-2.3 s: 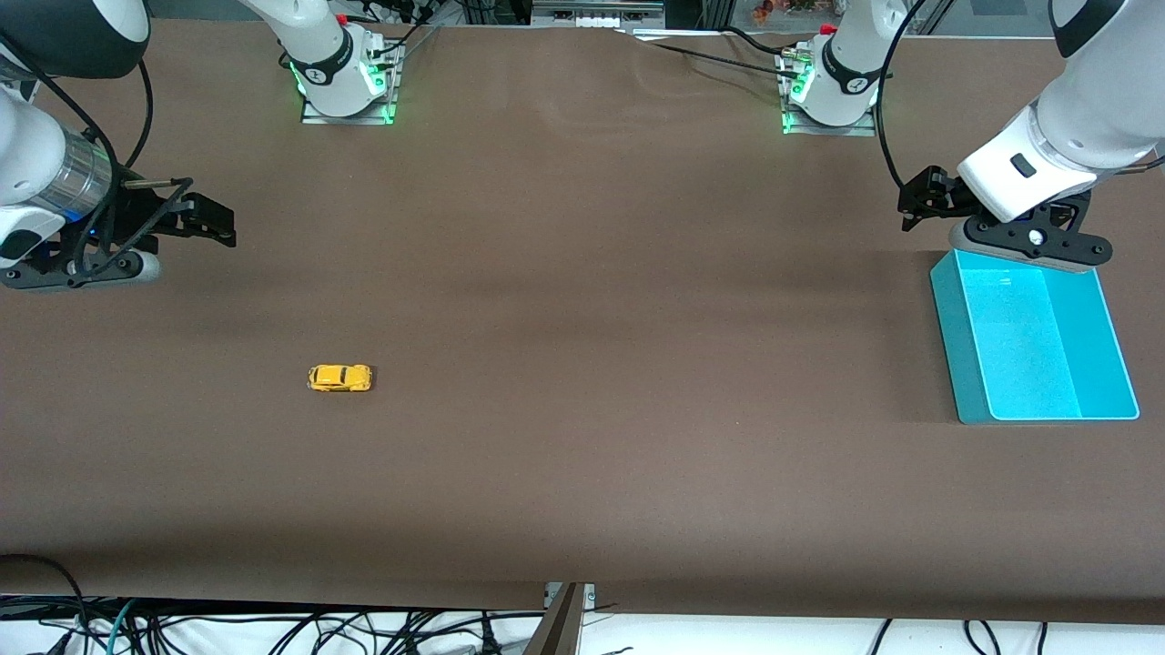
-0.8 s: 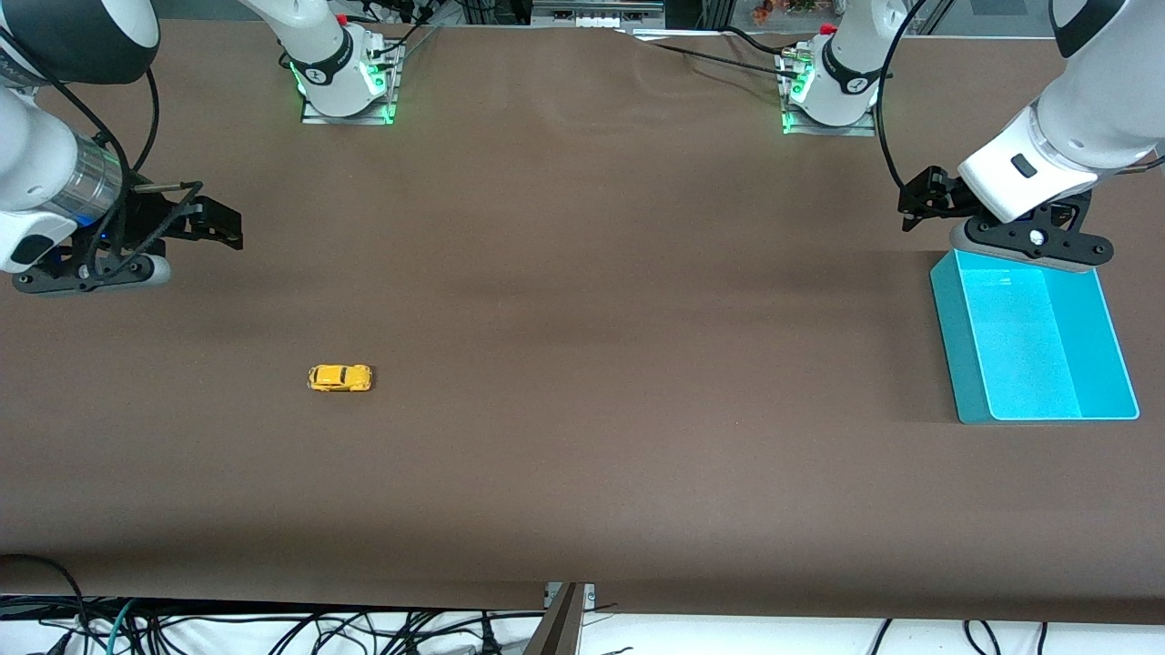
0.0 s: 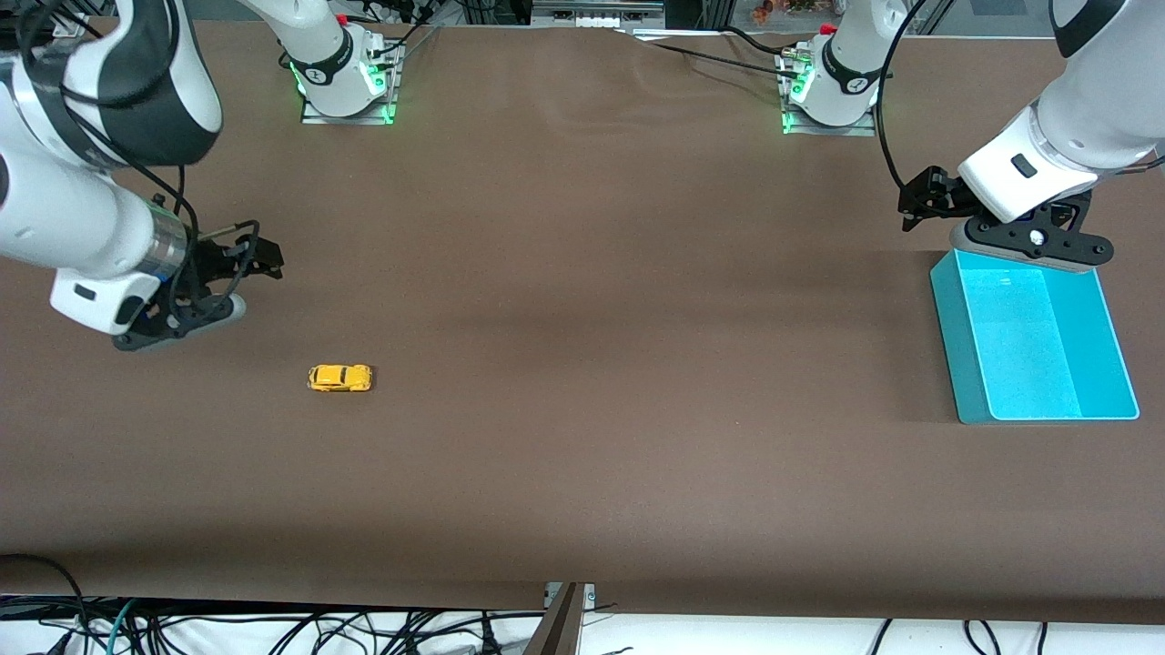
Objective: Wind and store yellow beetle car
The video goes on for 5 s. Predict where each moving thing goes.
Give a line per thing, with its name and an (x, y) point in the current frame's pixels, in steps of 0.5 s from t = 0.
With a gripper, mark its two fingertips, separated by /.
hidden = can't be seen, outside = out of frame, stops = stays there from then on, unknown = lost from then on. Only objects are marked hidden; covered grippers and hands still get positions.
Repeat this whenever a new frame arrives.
yellow beetle toy car: (340, 378) (340, 378) (340, 378) (340, 378) (340, 378) (341, 379) (342, 380) (342, 381) (334, 383) (318, 384) (302, 383)
left gripper: (280, 277)/(280, 251) (296, 327)/(299, 300) (314, 389)/(323, 352) (321, 408)/(328, 364) (325, 407)/(329, 366) (329, 401)/(332, 367) (332, 396)/(334, 369) (333, 395)/(335, 369) (324, 396)/(326, 370) (307, 396)/(309, 371) (291, 395)/(293, 371)

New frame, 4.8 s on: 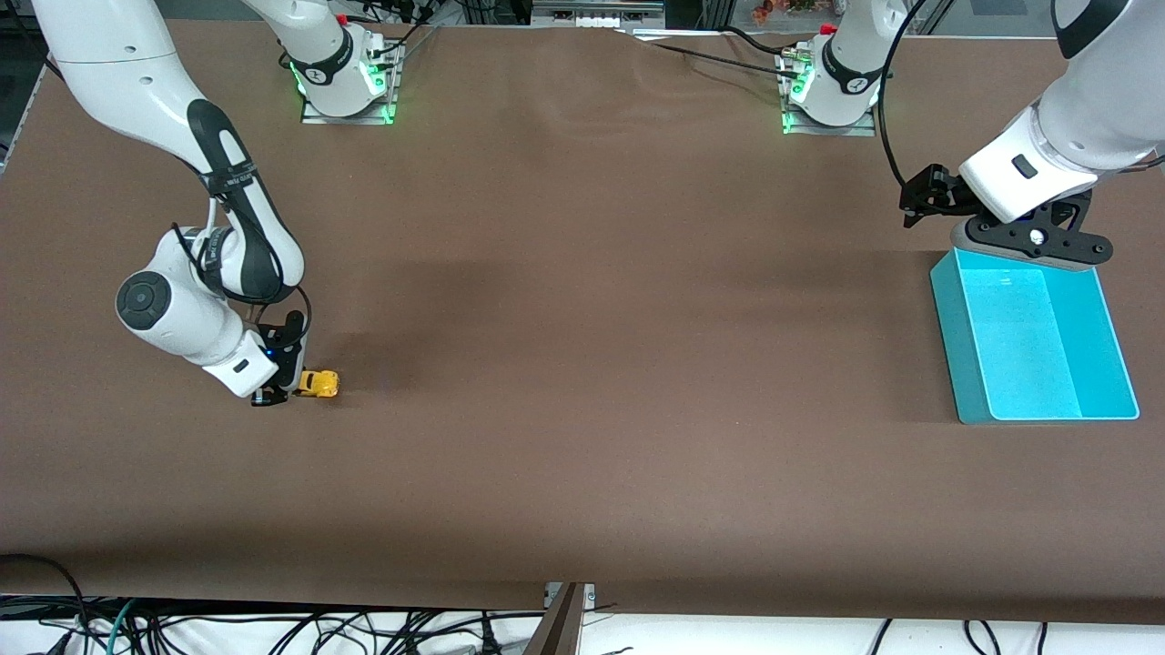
yellow beetle toy car: (308, 384) (292, 382) (303, 384) (436, 387) (583, 390) (693, 392) (754, 393) stops
left gripper: (297, 395)/(298, 371) (281, 395)/(283, 369) (285, 401)/(290, 363) (280, 414)/(295, 365) (273, 426)/(298, 369) (275, 390)/(294, 340) (289, 313)/(285, 284) (280, 301)/(278, 271) (245, 288)/(242, 256) (210, 275)/(207, 241) (207, 273)/(205, 240)
right gripper: (905, 227)/(901, 202) (905, 226)/(901, 202) (905, 226)/(901, 202) (905, 221)/(900, 197) (905, 216)/(900, 192) (886, 217)/(880, 196) (848, 230)/(840, 212) (817, 279)/(808, 257) (784, 341)/(778, 311) (752, 404)/(748, 364) (746, 416)/(743, 374)

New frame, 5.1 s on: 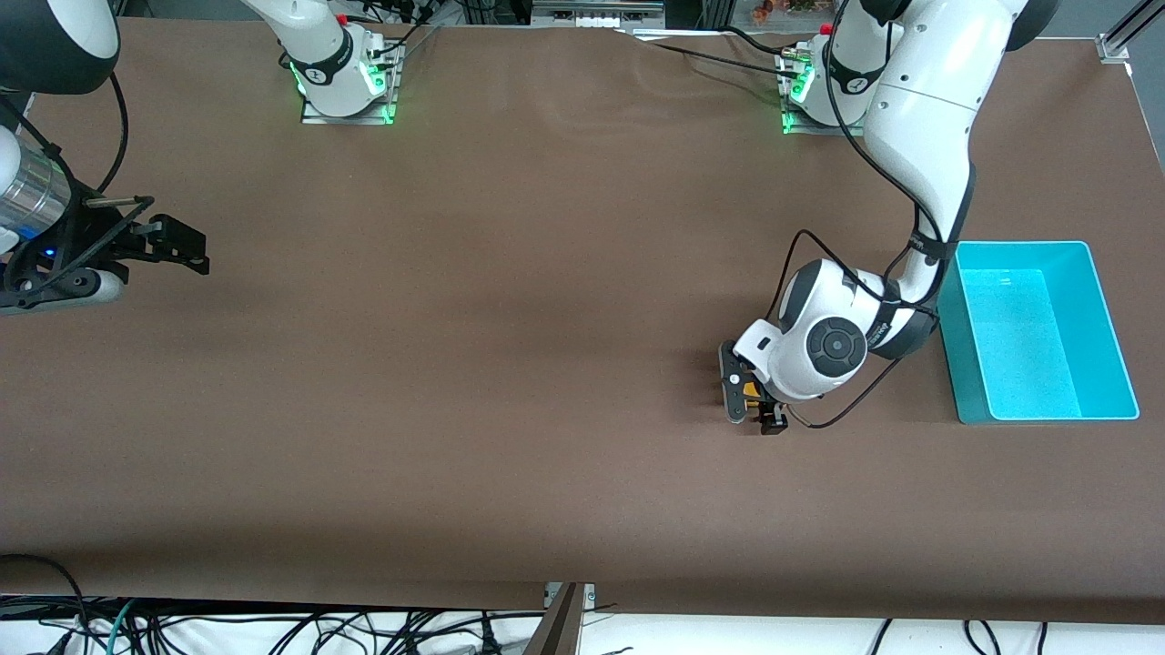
yellow beetle toy car: (754, 393) (754, 393) (784, 376) (927, 315) (1016, 311) (1013, 324) (1004, 328) stops
right gripper: (746, 417)/(743, 375) (748, 406)/(744, 380) (780, 389)/(776, 363) (918, 328)/(918, 303) (1007, 326)/(1007, 297) (1005, 338)/(1005, 310) (1014, 344)/(1015, 299) (988, 318)/(988, 270) (938, 279)/(934, 239) (887, 239)/(880, 208) (907, 235)/(904, 205)

